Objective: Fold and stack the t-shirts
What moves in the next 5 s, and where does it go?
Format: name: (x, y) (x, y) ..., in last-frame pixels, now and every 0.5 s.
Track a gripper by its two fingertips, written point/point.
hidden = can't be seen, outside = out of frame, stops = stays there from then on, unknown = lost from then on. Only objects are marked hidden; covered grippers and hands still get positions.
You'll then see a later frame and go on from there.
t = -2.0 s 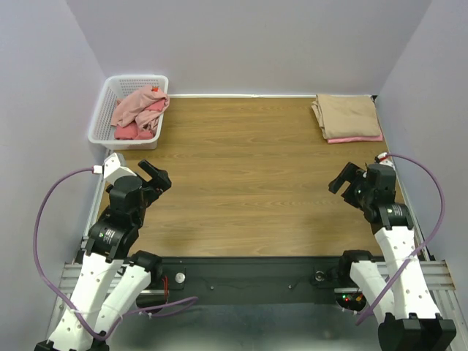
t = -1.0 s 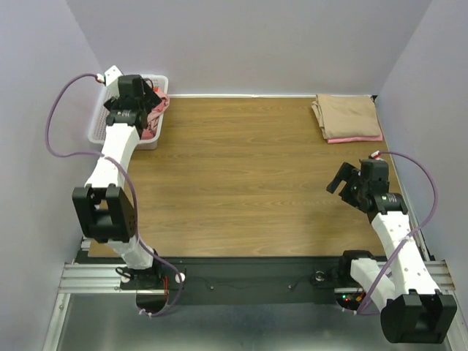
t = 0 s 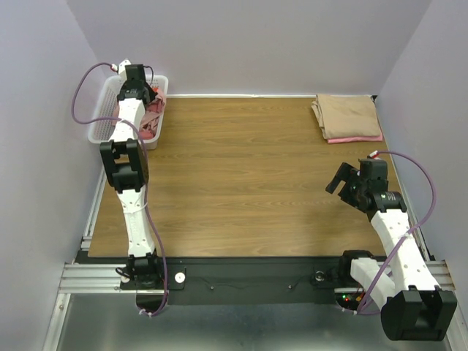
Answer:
pink t-shirt with pixel-art print: (141, 108) (137, 96) (129, 84) (164, 84) (243, 180) (243, 190) (243, 190) (243, 190) (243, 190) (243, 187) (239, 182)
robot's left gripper: (149, 97)/(149, 97) (117, 52)/(117, 52) (99, 14)/(99, 14) outside (234, 85)/(234, 85) (197, 162)/(219, 153) (223, 238)/(243, 236) (235, 276)/(255, 278) (239, 272)/(239, 272) (240, 248)/(240, 248) (234, 201)/(234, 201)
robot's right gripper: (328, 187)/(350, 200) (328, 186)/(349, 199) (328, 186)/(349, 198) (329, 185)/(350, 197) (330, 183)/(352, 196) (319, 186)/(339, 196) (283, 210)/(305, 213) (281, 207)/(302, 211) (281, 207)/(302, 211) (291, 207)/(295, 208) (293, 187)/(293, 187)

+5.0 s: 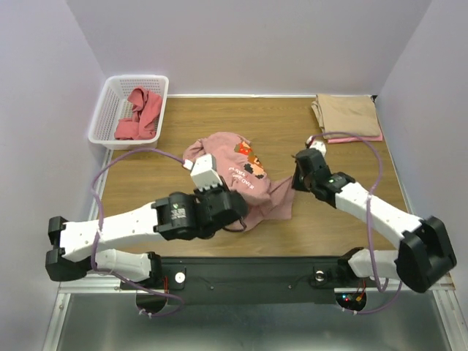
pink t-shirt with pixel-art print: (238, 181) (241, 141) (252, 135) (233, 143) (249, 112) (262, 94) (252, 155) (254, 159) (254, 161) (259, 167) (259, 170)
robot's left gripper: (232, 194)/(232, 194) (158, 115)/(158, 115) (120, 78)/(120, 78) (150, 35)/(150, 35) (177, 12)/(177, 12) (180, 122)/(180, 122) (181, 191)/(181, 191) (178, 206)/(178, 206) (182, 218)/(182, 218) (182, 218)/(182, 218) (179, 226)/(185, 215)
robot's right gripper: (295, 180)/(295, 180) (344, 111)/(344, 111) (402, 49)/(402, 49) (333, 39)/(333, 39) outside (331, 94)/(331, 94) (308, 184)/(308, 184) (307, 211)/(307, 211) (316, 217)/(316, 217) (312, 242)/(312, 242) (305, 237)/(318, 250)

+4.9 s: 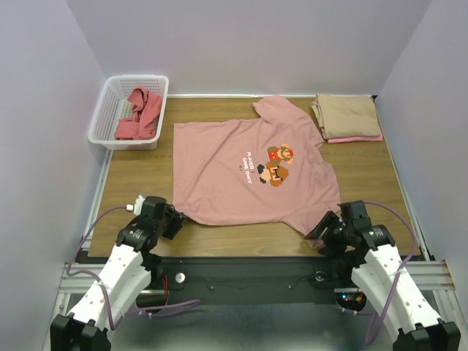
robot's left gripper: (180, 226)/(186, 216) (168, 215)/(178, 197) (180, 154)/(196, 140) (185, 139)/(201, 131) (174, 140)/(190, 133) (174, 134)/(190, 128) (175, 125)/(192, 118) (178, 124)/(195, 118) (180, 137)/(198, 130) (167, 219)/(184, 205) (175, 229)/(187, 215)
robot's right gripper: (305, 238)/(317, 251) (320, 195)/(339, 211) (301, 153)/(322, 163) (292, 142)/(313, 147) (297, 141)/(319, 145) (295, 133)/(317, 137) (292, 135)/(312, 138) (291, 128)/(311, 130) (288, 130)/(309, 133) (295, 177)/(317, 184) (300, 186)/(321, 195)

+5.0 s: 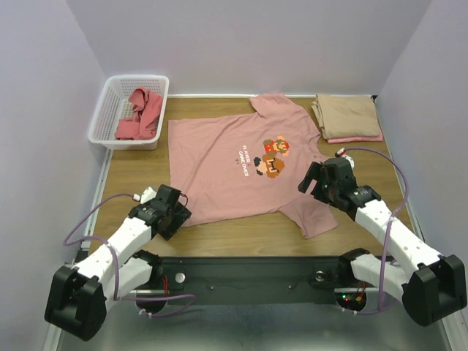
pink t-shirt with pixel-art print: (254, 165) (254, 165) (254, 165) (253, 165) (253, 165) (254, 165) (259, 170) (260, 173) (259, 167) (258, 159) (257, 157)
robot's left gripper: (175, 230)/(188, 216) (179, 226)/(185, 220) (180, 220)/(180, 220) (178, 215)/(178, 215) (178, 216)/(178, 216) (179, 215)/(179, 215) (184, 215)/(184, 215) (183, 217)/(183, 217) (187, 195)/(187, 195) (182, 181)/(182, 181) (179, 178)/(179, 178)
robot's right gripper: (300, 186)/(321, 196) (301, 187)/(323, 197) (304, 192)/(326, 203) (316, 216)/(334, 232) (325, 227)/(328, 230) (327, 216)/(327, 216) (341, 219)/(341, 219) (338, 224)/(338, 224) (339, 192)/(339, 192) (333, 165)/(333, 165) (328, 153)/(328, 153)

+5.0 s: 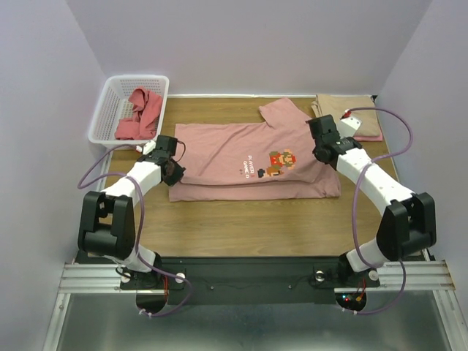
robot's left gripper: (179, 178)/(179, 178) (180, 175)/(180, 175) (167, 175)/(183, 159) (162, 198)/(179, 181) (158, 198)/(175, 181) (157, 200)/(174, 183) (159, 199)/(176, 181) (160, 200)/(177, 183) (160, 200)/(177, 183) (175, 191)/(192, 176) (184, 185)/(200, 170)
robot's right gripper: (328, 153)/(328, 153) (322, 148)/(322, 148) (299, 145)/(321, 154) (292, 171)/(313, 180) (287, 172)/(308, 181) (280, 153)/(300, 161) (286, 146)/(307, 152) (281, 160)/(301, 166) (276, 151)/(295, 157) (300, 159)/(320, 168) (305, 178)/(324, 189)

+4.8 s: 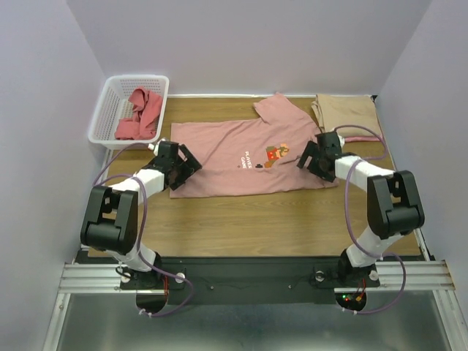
pink t-shirt with pixel-art print: (254, 151) (260, 183) stops
robot's left gripper: (185, 181)/(201, 167) (174, 214)/(190, 197) (167, 205)/(183, 187) (166, 205)/(182, 187) (165, 207)/(181, 189) (166, 199)/(183, 183) (174, 147)/(193, 135) (173, 146)/(190, 137) (179, 147)/(186, 143) (183, 145)/(183, 145) (183, 146)/(183, 146)
robot's right gripper: (301, 168)/(321, 177) (314, 200)/(334, 215) (290, 190)/(310, 200) (283, 181)/(302, 191) (275, 165)/(294, 174) (279, 154)/(299, 161) (281, 120)/(302, 124) (285, 116)/(307, 118) (287, 117)/(308, 119) (286, 107)/(306, 109) (289, 111)/(297, 111)

